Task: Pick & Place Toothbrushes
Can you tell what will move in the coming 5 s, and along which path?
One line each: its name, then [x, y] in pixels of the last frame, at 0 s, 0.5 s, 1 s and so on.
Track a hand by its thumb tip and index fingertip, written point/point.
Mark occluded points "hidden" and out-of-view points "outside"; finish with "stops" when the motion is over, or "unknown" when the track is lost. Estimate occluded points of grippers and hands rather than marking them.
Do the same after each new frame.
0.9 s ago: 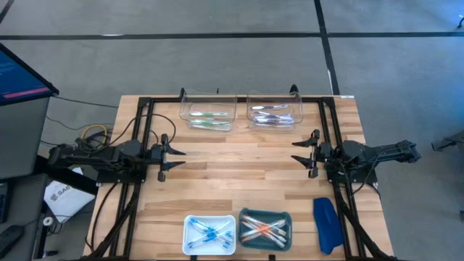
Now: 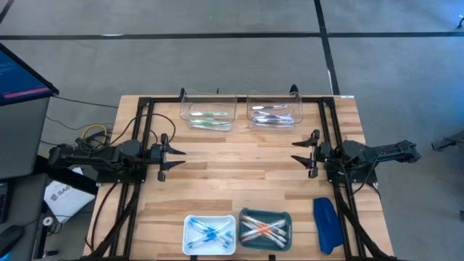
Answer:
human hand: outside outside outside outside [10, 257]/[0, 257] [17, 244]/[0, 239] [19, 243]/[0, 237] stops

